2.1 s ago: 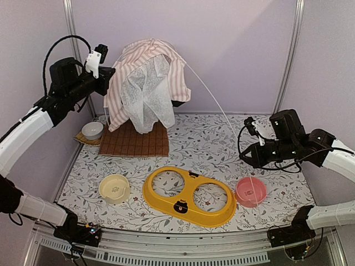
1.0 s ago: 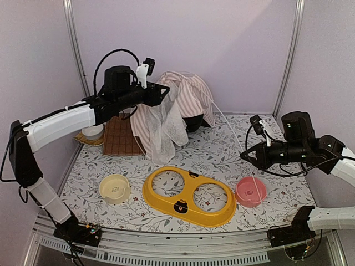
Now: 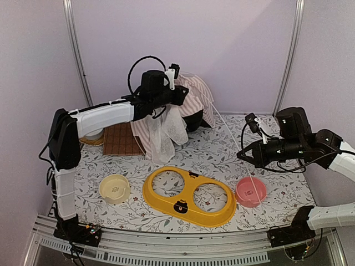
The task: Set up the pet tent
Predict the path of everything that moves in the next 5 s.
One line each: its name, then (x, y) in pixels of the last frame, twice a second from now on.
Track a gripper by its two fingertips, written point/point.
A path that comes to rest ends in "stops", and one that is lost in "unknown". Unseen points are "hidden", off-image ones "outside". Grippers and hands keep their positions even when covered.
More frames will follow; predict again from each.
pink striped pet tent: (171, 114) (172, 118) (172, 122) (172, 122) (172, 122) (171, 121) (171, 121) (171, 121) (170, 120) (168, 120) (165, 119)
robot's left gripper: (182, 90)/(187, 91) (192, 108)/(192, 108) (193, 131)/(193, 131) (189, 134)/(189, 134) (186, 134)/(186, 134) (179, 126)/(180, 126) (178, 123)/(178, 124) (178, 123)/(178, 124) (179, 122)/(179, 122) (171, 116)/(177, 120) (163, 124)/(170, 129)
robot's right gripper: (237, 156)/(238, 156) (227, 161)/(227, 161) (209, 159)/(209, 159) (204, 161)/(205, 161) (201, 163)/(203, 163) (200, 165)/(212, 162) (208, 197)/(215, 192) (211, 205)/(215, 202) (214, 207)/(214, 207) (207, 200)/(208, 200) (202, 198)/(202, 197)

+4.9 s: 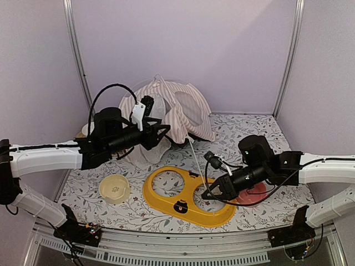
pink striped pet tent: (165, 120) (165, 117) (165, 116) (164, 115) (164, 115) (163, 113) (160, 112) (159, 113) (160, 114) (162, 114) (163, 115)
robot's left gripper: (162, 122)/(170, 127) (172, 139)/(179, 143) (175, 133)/(183, 136) (175, 133)/(182, 134) (179, 132)/(180, 132) (172, 143)/(172, 143) (167, 161)/(168, 161) (164, 168)/(165, 168) (162, 171)/(163, 172) (162, 176)/(163, 176) (161, 178)/(162, 178)
robot's right gripper: (203, 198)/(203, 198) (200, 193)/(200, 193) (199, 193)/(199, 193) (197, 190)/(198, 190) (195, 189)/(195, 189) (183, 186)/(183, 186) (168, 165)/(168, 165) (158, 152)/(158, 152) (155, 147)/(155, 147) stops

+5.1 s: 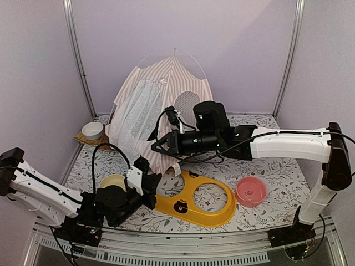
pink striped pet tent: (164, 115) (166, 115) (166, 115) (165, 115) (164, 113) (163, 113) (163, 113) (163, 111) (164, 109) (169, 110) (186, 119)
robot's left gripper: (161, 178)/(162, 178) (161, 178)/(161, 178) (160, 178)/(161, 178) (159, 178)/(160, 178) (156, 174)/(157, 174) (156, 171)/(157, 171) (156, 170)/(156, 170) (156, 174)/(160, 176) (150, 165)/(155, 168) (134, 147)/(142, 149) (122, 129)/(132, 129)
robot's right gripper: (154, 145)/(154, 145) (156, 142)/(157, 142) (157, 142)/(157, 142) (157, 142)/(157, 143) (155, 140)/(155, 140) (153, 139)/(153, 139) (154, 141)/(154, 141) (156, 139)/(156, 139) (157, 137)/(157, 137) (175, 145)/(175, 145) (218, 151)/(229, 152)

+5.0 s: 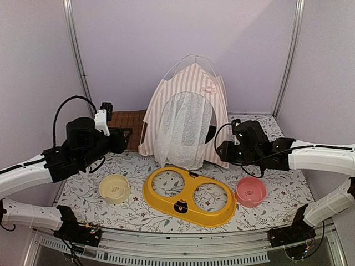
pink striped pet tent: (186, 118) (190, 128) (200, 130) (216, 128) (226, 126) stops
reversible brown and green patterned mat: (139, 131) (139, 131) (139, 131) (139, 131) (139, 131) (139, 131) (139, 131) (139, 131) (140, 130) (144, 124) (147, 124)
robot's left gripper: (123, 130)/(132, 130) (145, 121)/(154, 122) (167, 118)/(170, 119) (194, 116)/(194, 116) (193, 118)/(201, 121) (148, 122)/(159, 122) (122, 144)/(132, 138) (117, 154)/(127, 144) (115, 151)/(124, 141) (122, 133)/(122, 133) (121, 101)/(121, 101)
robot's right gripper: (217, 150)/(227, 152) (225, 145)/(244, 150) (225, 137)/(245, 142) (228, 124)/(249, 127) (228, 132)/(249, 135) (219, 137)/(240, 141) (213, 129)/(233, 133) (215, 125)/(234, 129) (222, 123)/(239, 126) (222, 123)/(239, 126) (220, 126)/(237, 129)

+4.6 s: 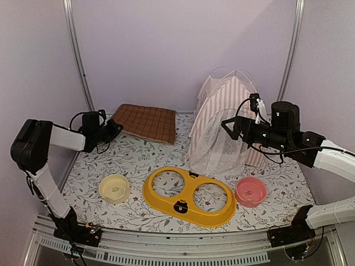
pink striped pet tent: (226, 126) (226, 126) (226, 126) (227, 125) (227, 125) (226, 123) (224, 120) (225, 117) stops
reversible brown and green patterned mat: (144, 123) (148, 125) (152, 126) (150, 125) (144, 126) (144, 129) (142, 131) (158, 143) (176, 141) (180, 146) (180, 144)
robot's left gripper: (122, 127)/(122, 127) (123, 101)/(123, 101) (131, 109)/(132, 109) (128, 128)/(128, 129) (117, 117)/(118, 117) (116, 126)/(116, 126) (117, 125)/(117, 125) (137, 143)/(137, 143) (152, 150)/(153, 151) (163, 157)/(163, 158) (164, 155)/(165, 160)
robot's right gripper: (222, 123)/(239, 126) (219, 126)/(236, 129) (210, 118)/(228, 120) (206, 114)/(224, 116) (199, 168)/(216, 164) (193, 151)/(202, 151) (192, 138)/(199, 140) (184, 133)/(196, 137) (199, 94)/(212, 105) (203, 109)/(217, 121) (204, 124)/(211, 130)

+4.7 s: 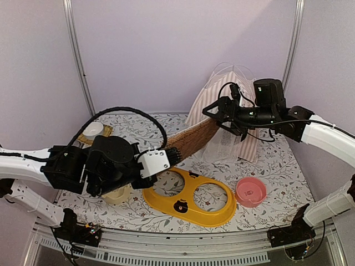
reversible brown and green patterned mat: (181, 146) (180, 143) (179, 140) (180, 140) (181, 141) (183, 143) (184, 149) (184, 160) (184, 171) (185, 173) (184, 175)
robot's left gripper: (163, 156)/(163, 157) (163, 149)/(168, 164) (146, 137)/(158, 162) (139, 144)/(150, 149) (134, 145)/(144, 144) (135, 148)/(141, 145) (139, 147)/(141, 144) (140, 147)/(141, 145) (147, 164)/(149, 163) (144, 173)/(151, 171) (147, 174)/(153, 172)
robot's right gripper: (203, 112)/(216, 124) (206, 128)/(207, 129) (204, 118)/(204, 118) (208, 117)/(208, 117) (209, 122)/(209, 122) (212, 121)/(212, 121) (215, 128)/(215, 128) (215, 139)/(215, 139) (212, 153)/(212, 153) (214, 158)/(214, 158) (215, 160)/(215, 160)

